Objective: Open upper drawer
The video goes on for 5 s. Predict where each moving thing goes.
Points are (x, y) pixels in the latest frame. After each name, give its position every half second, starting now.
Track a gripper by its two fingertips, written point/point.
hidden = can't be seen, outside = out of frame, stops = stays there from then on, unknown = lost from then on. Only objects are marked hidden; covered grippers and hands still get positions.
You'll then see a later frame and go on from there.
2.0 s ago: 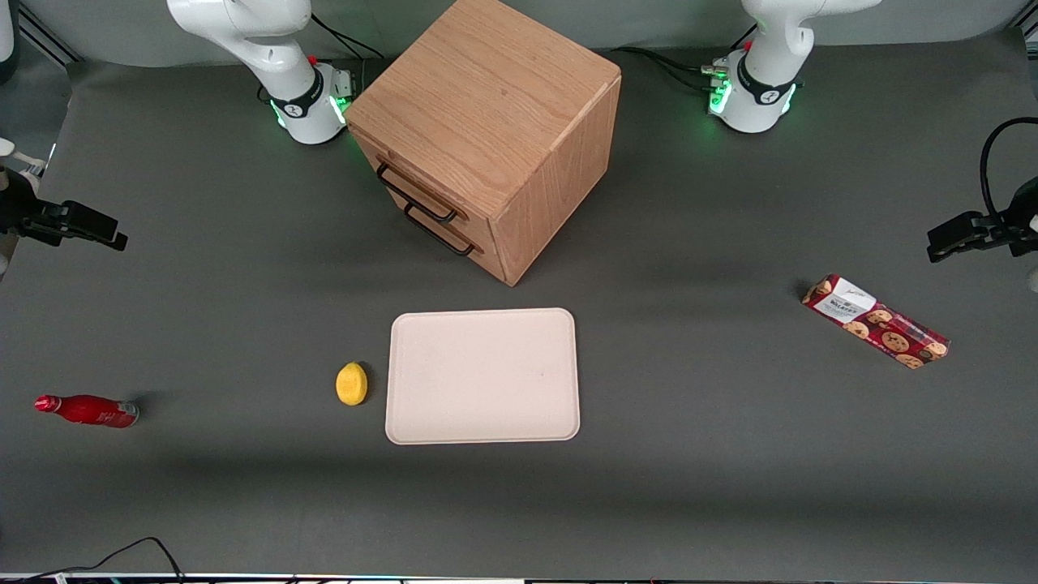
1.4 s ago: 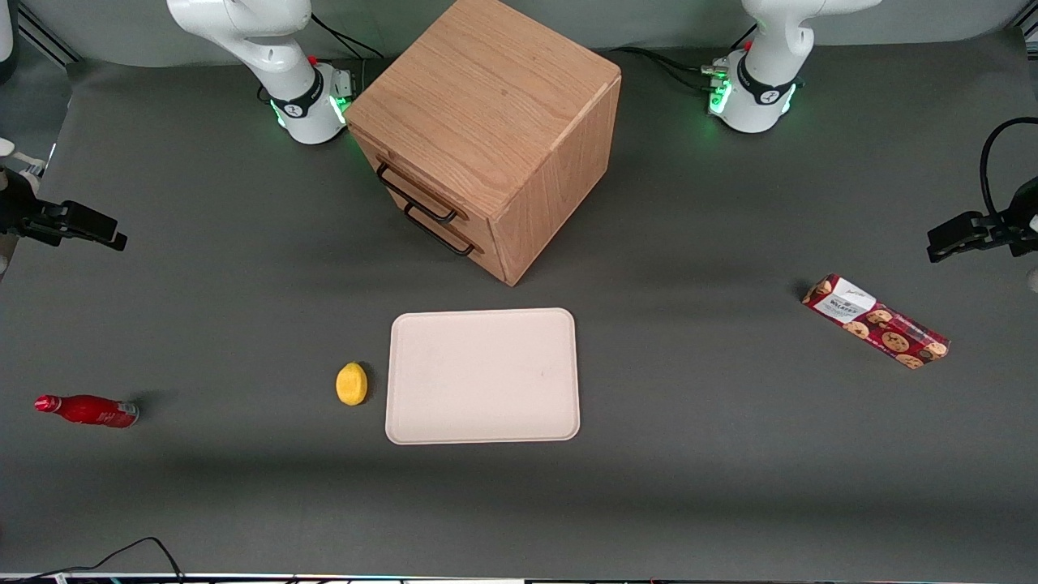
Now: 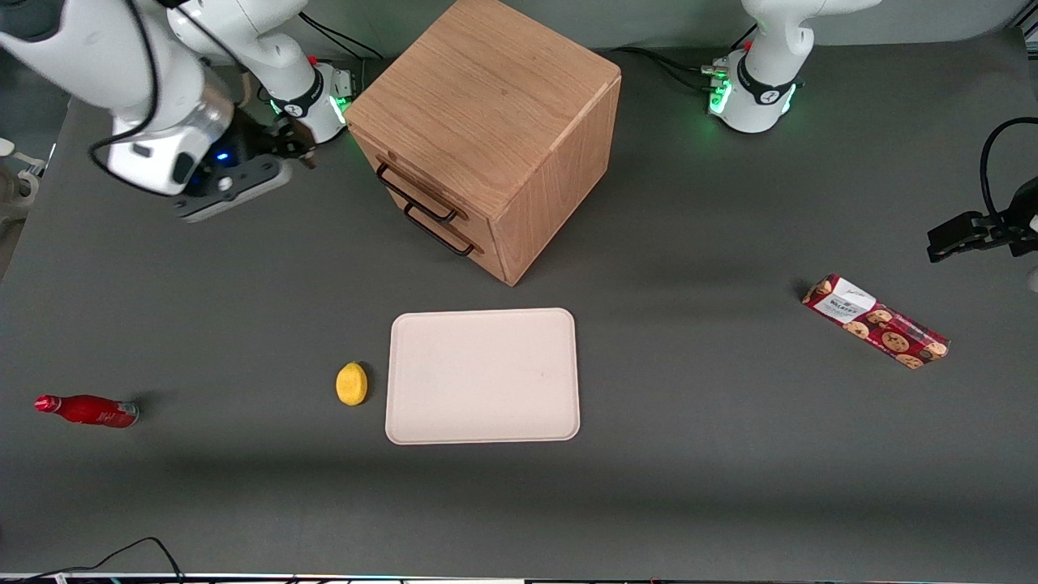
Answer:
wooden upper drawer with black handle: (480, 136) (480, 136) (480, 136) (480, 136) (480, 136) (480, 136) (480, 136) (480, 136) (480, 137) (475, 143) (463, 155)
gripper: (252, 190)/(310, 164) (329, 158)/(380, 122) (344, 169)/(388, 127) (351, 196)/(390, 154) (366, 216)/(401, 176) (375, 221)/(407, 182) (379, 223)/(408, 184) (382, 224)/(411, 185) (387, 231)/(415, 193) (382, 239)/(409, 201) (369, 255)/(396, 217)

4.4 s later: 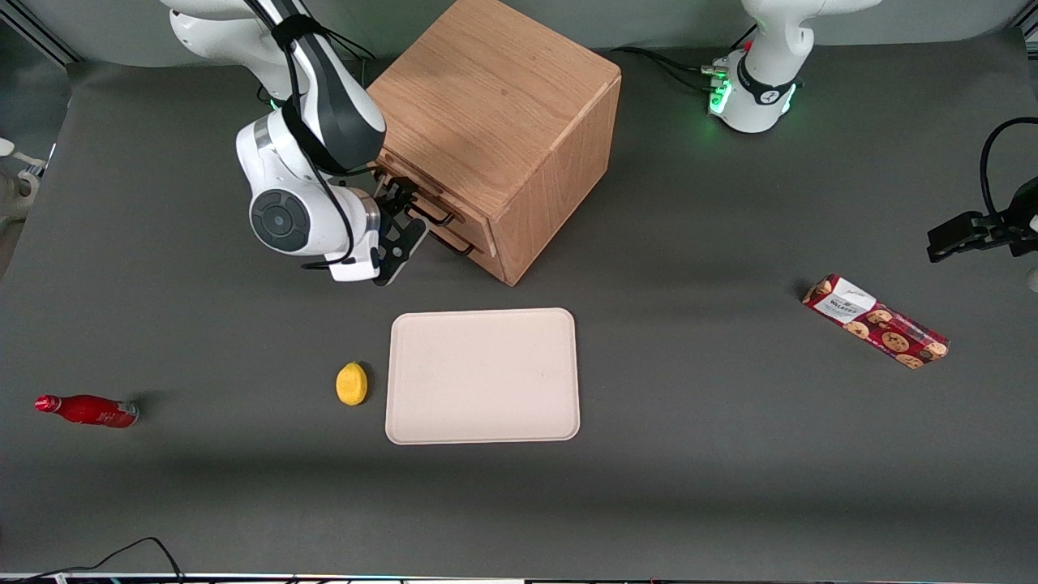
wooden upper drawer with black handle: (478, 140) (467, 151) (454, 165) (444, 177) (434, 188) (421, 202) (412, 212) (403, 222) (393, 233) stops
gripper: (385, 236)/(412, 198) (374, 249)/(401, 211) (362, 266)/(390, 228) (356, 279)/(383, 241) (345, 296)/(371, 257) (330, 312)/(355, 272) (320, 325)/(345, 282) (308, 333)/(332, 290) (294, 345)/(317, 301) (292, 347)/(315, 303) (256, 317)/(292, 277)

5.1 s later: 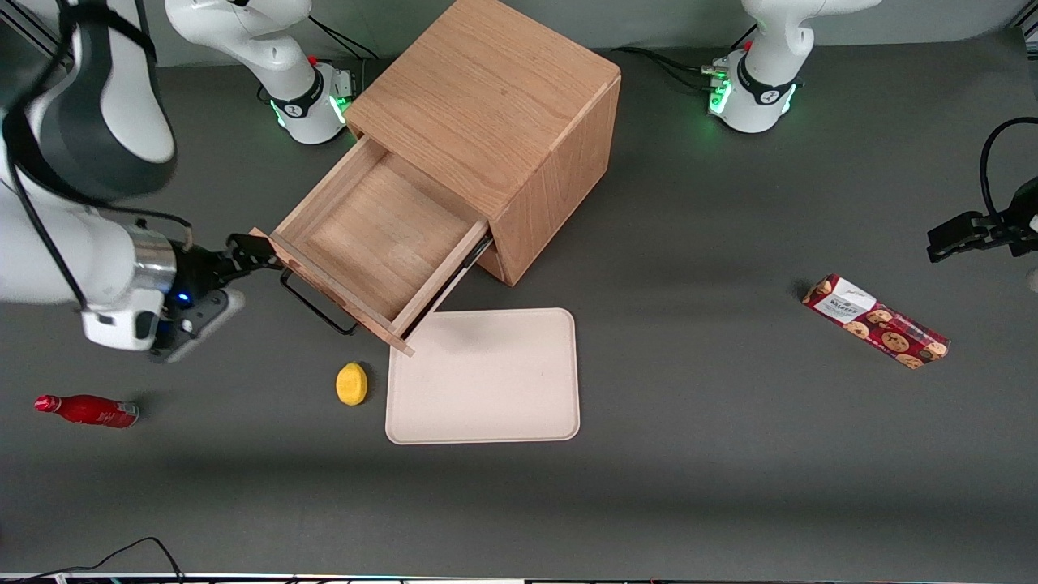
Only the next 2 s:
gripper: (239, 304)/(281, 267) (184, 244)/(242, 231) (127, 214)/(186, 211) (80, 217)/(143, 220) (67, 218)/(130, 222)

